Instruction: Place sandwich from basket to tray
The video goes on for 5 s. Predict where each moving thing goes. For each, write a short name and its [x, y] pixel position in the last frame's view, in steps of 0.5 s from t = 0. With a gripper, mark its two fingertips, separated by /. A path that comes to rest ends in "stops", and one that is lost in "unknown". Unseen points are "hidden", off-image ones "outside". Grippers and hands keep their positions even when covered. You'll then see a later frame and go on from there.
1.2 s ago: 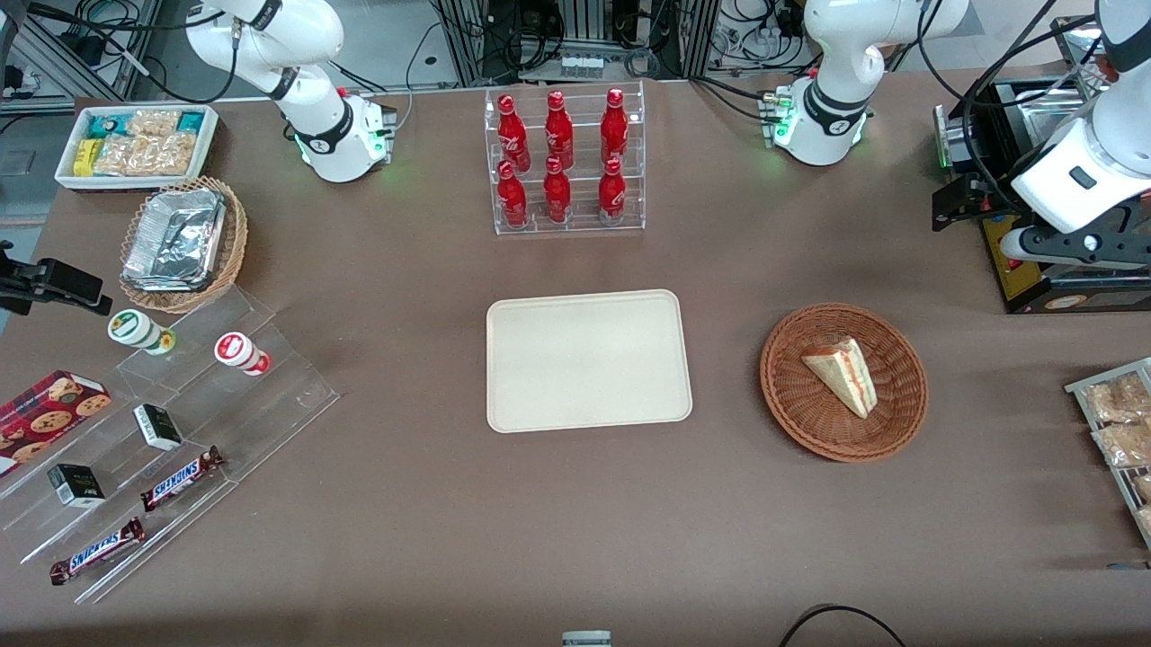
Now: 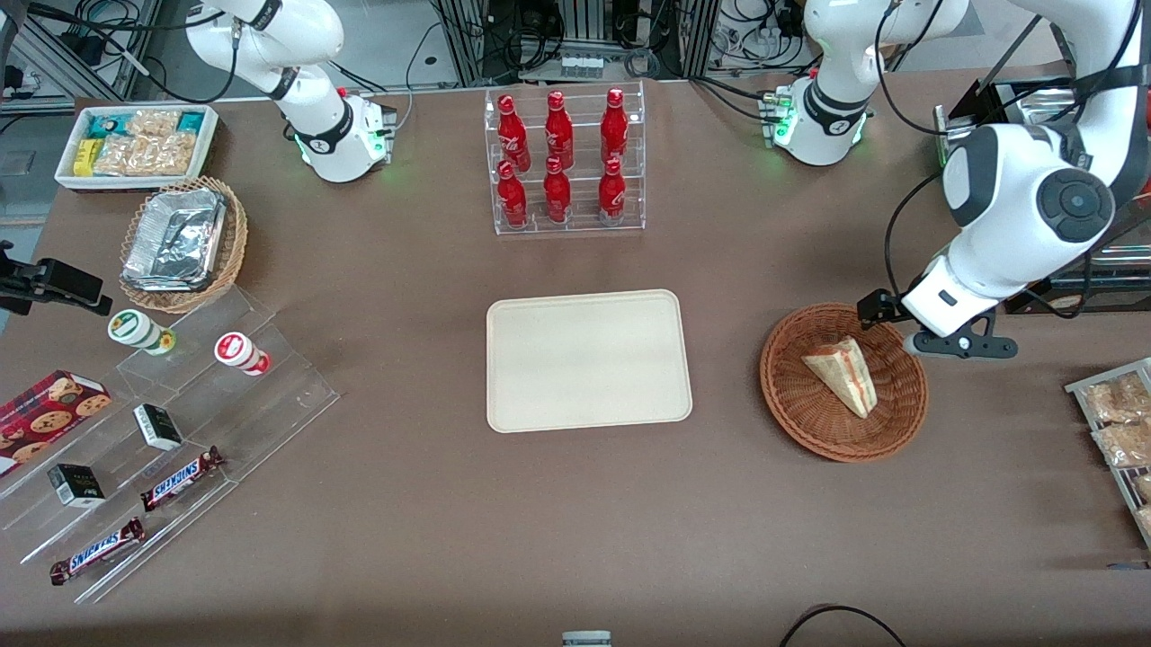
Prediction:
wedge sandwich: [843, 374] [843, 374] [843, 374] [843, 374] [846, 371] [809, 366] [725, 365] [674, 365] [623, 365] [590, 365] [590, 365]
gripper: [865, 326]/[922, 330] [852, 361]/[893, 336] [839, 370]/[871, 336] [829, 375]/[859, 341] [840, 364]/[852, 350] [820, 357]/[829, 351] [702, 350]/[712, 347] [618, 342]/[628, 339] [590, 345]/[599, 342] [585, 348]/[594, 345] [568, 357]/[604, 344]

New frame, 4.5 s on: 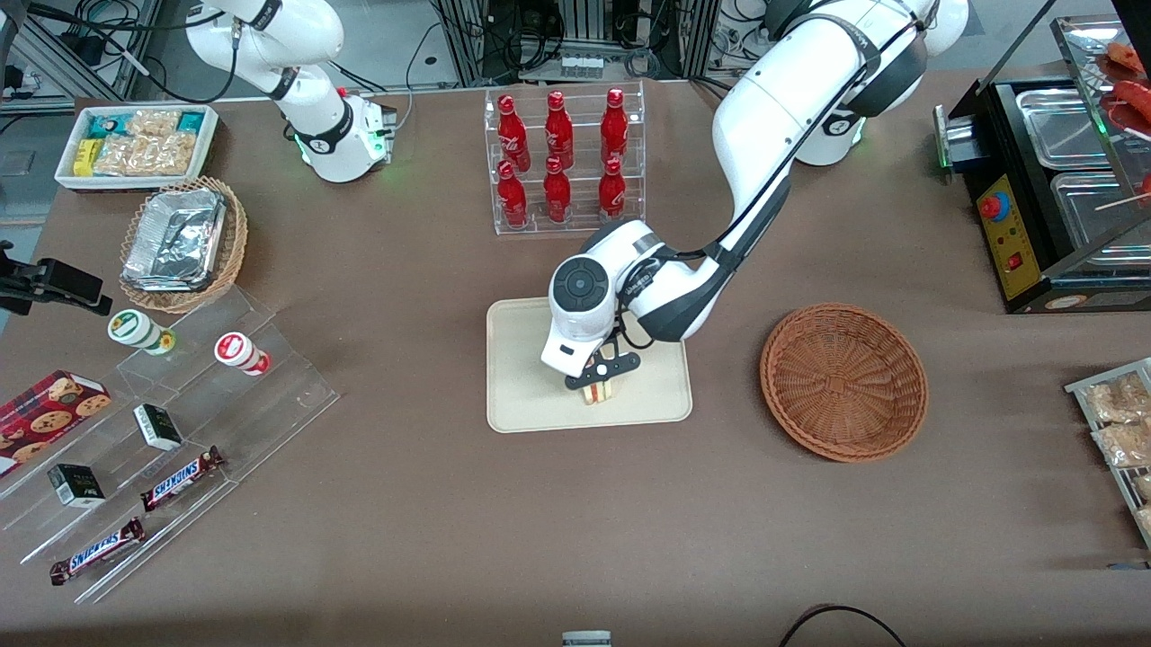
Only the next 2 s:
gripper: [585, 348]/[594, 345] [568, 357]/[605, 343] [566, 354]/[617, 334] [648, 367]/[705, 351] [777, 340]/[840, 336]

